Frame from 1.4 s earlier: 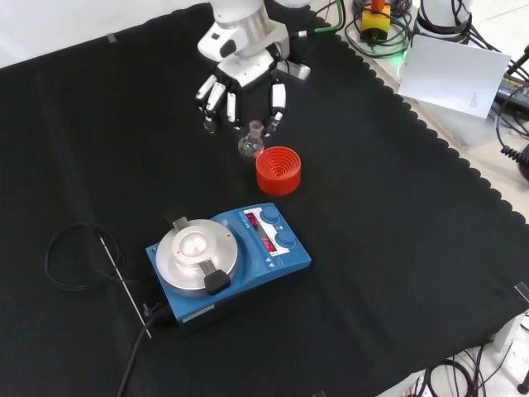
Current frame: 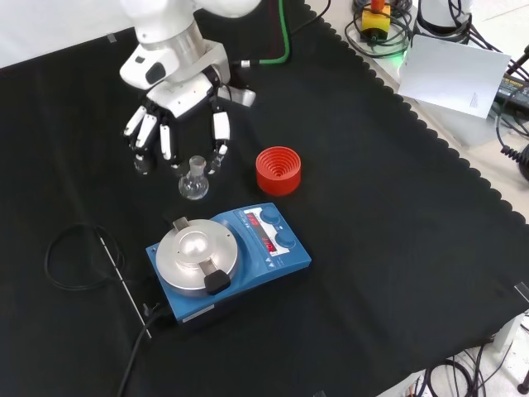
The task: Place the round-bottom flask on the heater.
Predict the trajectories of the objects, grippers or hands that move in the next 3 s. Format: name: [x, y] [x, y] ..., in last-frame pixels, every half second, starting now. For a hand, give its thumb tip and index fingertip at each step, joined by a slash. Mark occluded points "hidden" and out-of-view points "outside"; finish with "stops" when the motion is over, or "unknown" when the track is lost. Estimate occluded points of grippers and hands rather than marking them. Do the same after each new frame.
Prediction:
clear round-bottom flask: [194, 180] [198, 207] [198, 223] [195, 228] [193, 234] [192, 237] [191, 238]
five-fingered robot hand: [211, 172]/[181, 173] [212, 198]/[184, 200] [212, 214]/[182, 218] [210, 218]/[180, 222] [208, 221]/[179, 226] [206, 224]/[178, 231] [204, 223]/[162, 235]

